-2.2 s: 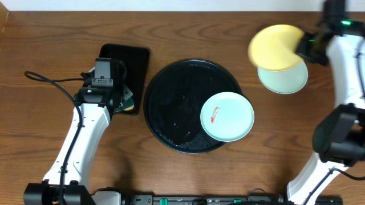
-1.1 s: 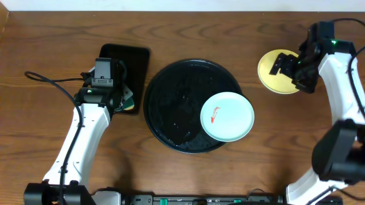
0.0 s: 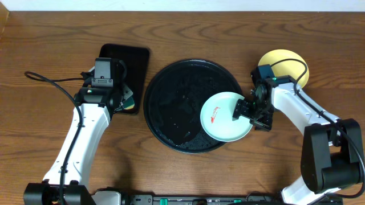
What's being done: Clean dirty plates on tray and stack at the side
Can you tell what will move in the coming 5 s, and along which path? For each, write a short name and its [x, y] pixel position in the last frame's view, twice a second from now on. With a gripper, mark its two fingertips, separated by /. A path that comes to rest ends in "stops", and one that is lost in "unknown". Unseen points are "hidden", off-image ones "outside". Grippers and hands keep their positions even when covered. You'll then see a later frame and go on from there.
pale green plate: [227, 116] [217, 116] [205, 100] [197, 100] [190, 100] [186, 101] [185, 104] [184, 106] [187, 105] [190, 104] [191, 103]
green and yellow sponge: [121, 99] [121, 99] [127, 95] [136, 95] [146, 95] [151, 95] [152, 95] [154, 95] [168, 98] [182, 102] [189, 104]
robot's left gripper: [116, 92]/[117, 91] [116, 92]/[117, 91] [123, 87]/[124, 86] [145, 85]/[146, 85] [148, 86]/[149, 85] [148, 86]/[149, 85] [148, 86]/[149, 85] [153, 85]/[154, 85] [164, 91]/[165, 90] [178, 91]/[179, 90] [190, 98]/[191, 98]
robot's right gripper: [234, 119]/[255, 128] [240, 125]/[240, 125] [230, 105]/[230, 105] [212, 95]/[212, 95] [211, 98]/[211, 98] [208, 101]/[208, 101] [208, 103]/[208, 103] [206, 101]/[206, 101] [207, 101]/[207, 101] [216, 104]/[216, 104] [216, 104]/[216, 104]

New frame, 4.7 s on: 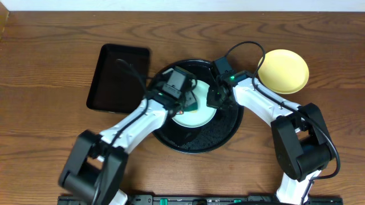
pale green plate: [191, 103] [191, 103] [191, 103] [192, 102] [192, 102] [192, 102] [192, 102] [191, 102] [201, 95] [213, 86] [223, 78]
green and yellow sponge: [186, 102] [190, 105] [178, 101] [184, 95] [185, 98] [176, 92] [192, 98] [180, 102] [171, 101] [162, 99] [155, 98]
robot's left gripper: [185, 95]/[186, 94] [186, 100]/[187, 99] [166, 94]/[167, 93] [184, 80]/[185, 80] [179, 91]/[180, 91] [168, 76]/[170, 76] [191, 90]/[193, 89] [173, 97]/[174, 97] [147, 85]/[149, 84] [145, 89]/[147, 88] [145, 90]/[146, 90]
robot's right gripper: [216, 104]/[216, 104] [216, 104]/[216, 104] [216, 104]/[216, 104] [217, 104]/[217, 104] [217, 104]/[217, 104] [217, 104]/[217, 104] [217, 104]/[217, 104] [217, 104]/[217, 104] [217, 103]/[217, 103] [232, 83]/[232, 83] [251, 73]/[251, 73]

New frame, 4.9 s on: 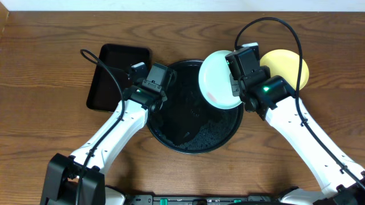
pale green plate: [224, 79] [222, 72] [220, 66] [218, 61] [217, 63] [228, 65] [257, 63] [281, 60] [286, 66] [283, 71] [283, 71]
green and yellow sponge: [155, 98] [155, 98] [155, 98] [155, 98] [155, 98] [155, 98] [155, 98] [155, 98] [155, 98] [155, 98] [125, 87]
robot's left gripper: [145, 90]/[146, 90] [145, 90]/[146, 90] [146, 90]/[148, 90] [146, 90]/[148, 90] [146, 90]/[148, 90] [147, 91]/[149, 90] [148, 91]/[149, 90] [148, 91]/[149, 90] [148, 91]/[149, 90] [148, 89]/[150, 88] [118, 71]/[119, 70]
robot's right gripper: [249, 74]/[249, 74] [249, 68]/[249, 68] [237, 65]/[237, 65] [237, 65]/[237, 65] [236, 65]/[236, 65] [252, 65]/[252, 65] [298, 62]/[298, 62] [320, 66]/[320, 66] [300, 62]/[314, 73] [254, 58]/[276, 67] [208, 83]/[234, 82]

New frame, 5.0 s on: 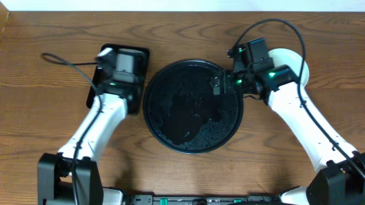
green and yellow sponge: [125, 87] [124, 82] [121, 81] stops
robot's left gripper: [118, 71]/[119, 70] [109, 74]/[119, 67] [108, 76]/[121, 67] [114, 94]/[132, 83] stops
robot's right gripper: [208, 83]/[234, 82] [199, 87]/[225, 84] [200, 89]/[226, 86] [197, 109]/[225, 98] [199, 114]/[229, 101] [204, 120]/[234, 108] [206, 117]/[235, 102] [232, 105]/[265, 95] [243, 117]/[272, 110] [247, 121]/[275, 114] [256, 119]/[285, 115]

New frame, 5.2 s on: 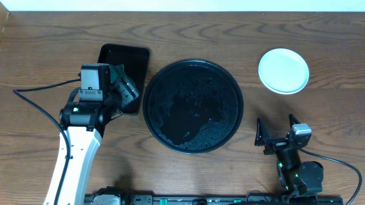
robot's left gripper: [115, 96]/[133, 84] [115, 96]/[133, 84] [115, 96]/[133, 84] [115, 96]/[133, 84] [115, 96]/[133, 84] [111, 107]/[131, 97] [112, 108]/[133, 105] [108, 114]/[131, 112] [105, 116]/[129, 116] [104, 113]/[128, 113] [103, 111]/[127, 112]
robot's right gripper: [259, 118]/[289, 115] [267, 117]/[299, 115] [272, 116]/[305, 116] stops

